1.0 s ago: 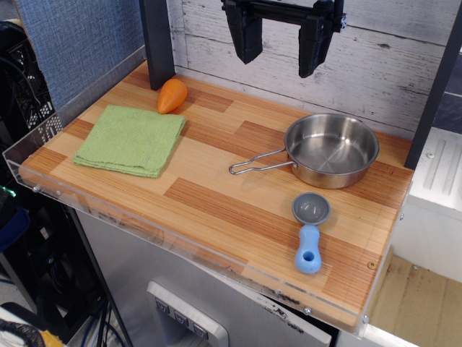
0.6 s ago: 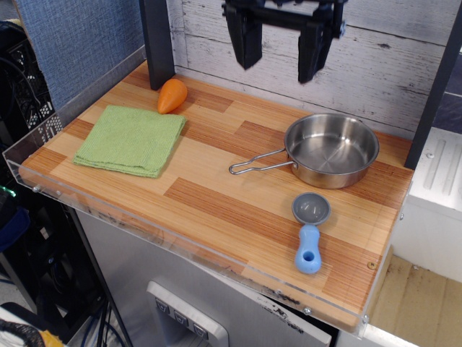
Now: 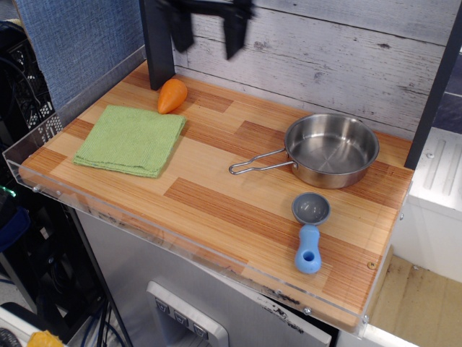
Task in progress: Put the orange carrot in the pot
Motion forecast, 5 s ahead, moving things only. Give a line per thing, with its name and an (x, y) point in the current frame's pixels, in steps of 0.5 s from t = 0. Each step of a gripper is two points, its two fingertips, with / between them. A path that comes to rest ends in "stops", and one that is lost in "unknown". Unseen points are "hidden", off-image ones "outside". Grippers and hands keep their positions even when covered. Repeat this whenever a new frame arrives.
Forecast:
orange toy carrot: (173, 95) (173, 95) (173, 95) (173, 95) (173, 95) (173, 96) (177, 98) (180, 97) (187, 104) (197, 101) (246, 80)
black robot gripper: (183, 49)/(232, 57) (148, 51)/(190, 61) (145, 64)/(186, 74) (141, 57)/(182, 68) (141, 72)/(182, 81) (145, 89)/(185, 96) (155, 93)/(194, 102) (163, 98)/(200, 109) (176, 105)/(209, 116) (188, 101)/(218, 112) (238, 80)/(269, 91)

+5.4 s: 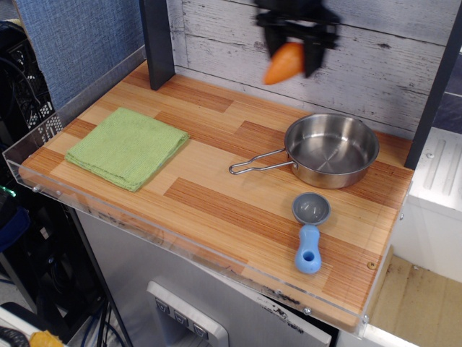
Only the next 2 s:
orange toy carrot: (285, 63) (364, 106) (349, 123) (337, 134) (325, 146)
black robot gripper: (279, 63)/(310, 75) (356, 106)/(388, 123) (341, 122)/(374, 140) (328, 122)/(365, 142) (315, 122)/(356, 144)

